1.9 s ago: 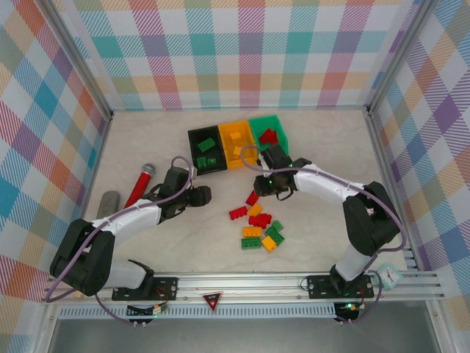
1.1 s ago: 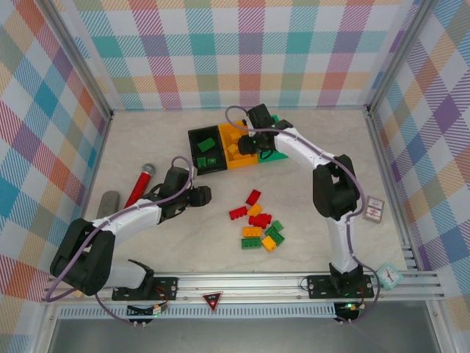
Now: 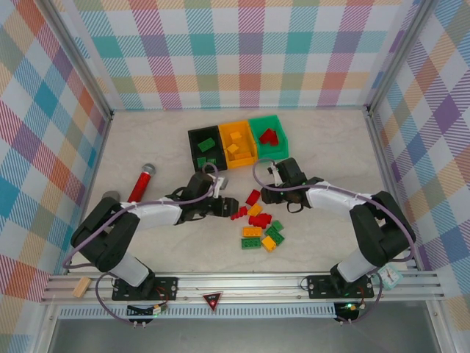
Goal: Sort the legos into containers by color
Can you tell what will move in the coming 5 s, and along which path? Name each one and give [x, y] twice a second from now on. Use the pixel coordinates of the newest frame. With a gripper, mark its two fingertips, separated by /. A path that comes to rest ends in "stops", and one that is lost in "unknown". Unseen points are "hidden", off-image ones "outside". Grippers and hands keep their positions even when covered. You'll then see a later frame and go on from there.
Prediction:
long red lego brick: [238, 213] [238, 213] [238, 213] hidden [236, 206] [235, 194] hidden [267, 145] stops
robot's left gripper: [226, 205]/[238, 207] [239, 201]/[251, 206] [230, 212]/[243, 220] [235, 212]/[242, 217] [236, 206]/[240, 209] [231, 186]/[234, 186] [261, 157]/[264, 158] [265, 132]/[273, 131] [251, 154]/[260, 153] [252, 178]/[261, 179] [246, 195]/[256, 198]
robot's right gripper: [264, 195]/[275, 193] [262, 193]/[274, 191] [261, 191]/[272, 189] [261, 192]/[273, 190] [262, 192]/[273, 190] [282, 185]/[293, 187] [281, 183]/[293, 185] [281, 183]/[293, 185] [281, 183]/[292, 185] stops

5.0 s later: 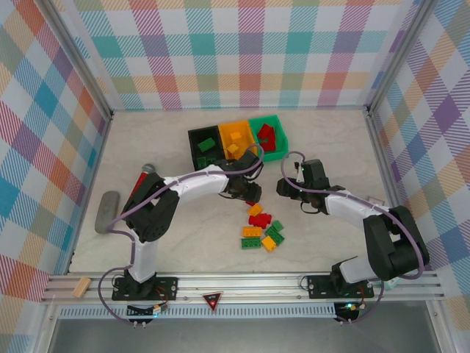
red lego brick: [253, 197] [253, 197] [253, 197] [253, 197] hidden hidden hidden hidden hidden hidden [274, 145]
robot's left gripper: [246, 195]/[256, 198] [245, 196]/[256, 200] [248, 197]/[260, 203] [246, 200]/[258, 205] [248, 200]/[257, 204] [252, 195]/[260, 198] [260, 147]/[268, 148] [260, 136]/[272, 136] [244, 152]/[257, 151] [222, 174]/[234, 174] [208, 191]/[220, 192]
robot's right gripper: [279, 186]/[292, 189] [279, 187]/[291, 189] [279, 187]/[291, 189] [279, 187]/[291, 189] [278, 187]/[291, 189] [278, 187]/[291, 189] [281, 182]/[294, 184] [281, 182]/[294, 185] [279, 182]/[291, 185] [271, 191]/[283, 194] [261, 213]/[272, 214]

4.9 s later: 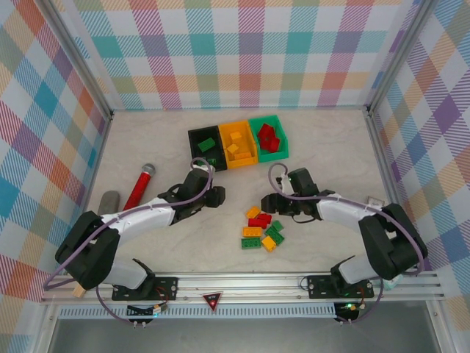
small red lego brick: [264, 218] hidden hidden [261, 210] hidden hidden hidden hidden [262, 132] stops
robot's right gripper: [261, 207]/[273, 208] [262, 223]/[275, 222] [261, 215]/[274, 214] [257, 207]/[271, 206] [257, 209]/[271, 208] [257, 208]/[270, 207] [256, 197]/[267, 196] [262, 141]/[273, 143] [260, 139]/[273, 143] [260, 182]/[274, 184] [243, 211]/[258, 208]

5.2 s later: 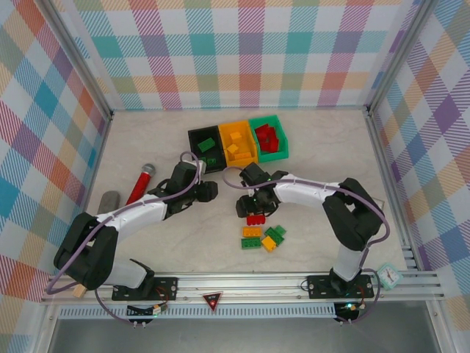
small yellow lego brick: hidden [248, 210] hidden hidden hidden [244, 144] stops
robot's right gripper: [242, 214]/[256, 211] [239, 209]/[248, 207] [240, 202]/[247, 200] [237, 152]/[244, 151] [233, 140]/[244, 138] [239, 167]/[251, 164] [246, 212]/[258, 206] [246, 219]/[256, 211] [245, 221]/[255, 213] [247, 224]/[258, 215] [251, 226]/[263, 217]

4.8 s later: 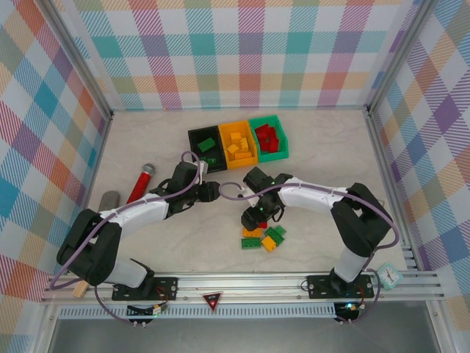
long red lego brick: [258, 223] [263, 223] [266, 206] [267, 142] [265, 139] stops
robot's left gripper: [206, 189]/[217, 189] [206, 189]/[217, 189] [206, 189]/[217, 188] [206, 189]/[217, 189] [207, 189]/[218, 189] [208, 190]/[219, 189] [217, 190]/[227, 190] [234, 199]/[243, 202] [258, 222]/[268, 229] [275, 225]/[285, 234] [276, 223]/[286, 233]
robot's right gripper: [248, 226]/[260, 217] [256, 223]/[266, 216] [259, 204]/[267, 201] [259, 137]/[268, 136] [257, 129]/[270, 128] [258, 161]/[272, 159] [266, 187]/[279, 184] [263, 183]/[276, 182] [263, 184]/[276, 182] [283, 175]/[298, 177] [292, 175]/[306, 179]

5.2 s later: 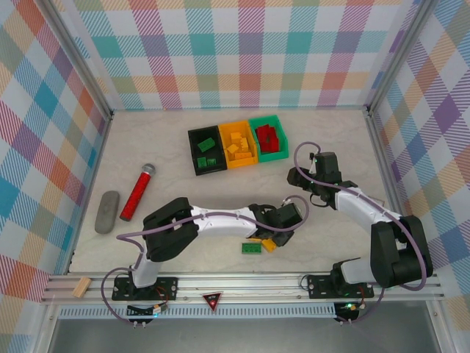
robot's left gripper: [274, 224]/[285, 234] [277, 226]/[284, 232] [279, 223]/[285, 228] [267, 202]/[274, 205] [230, 174]/[238, 176] [201, 145]/[209, 146] [203, 140]/[210, 139] [198, 153]/[215, 148] [185, 167]/[202, 163] [180, 190]/[198, 188] [187, 188]/[204, 185]
robot's right gripper: [291, 175]/[306, 180] [291, 175]/[305, 180] [290, 176]/[304, 180] [289, 176]/[303, 181] [288, 176]/[302, 181] [285, 180]/[298, 185] [283, 180]/[296, 185] [282, 181]/[295, 186] [278, 182]/[291, 187] [266, 197]/[278, 199] [271, 225]/[284, 225]

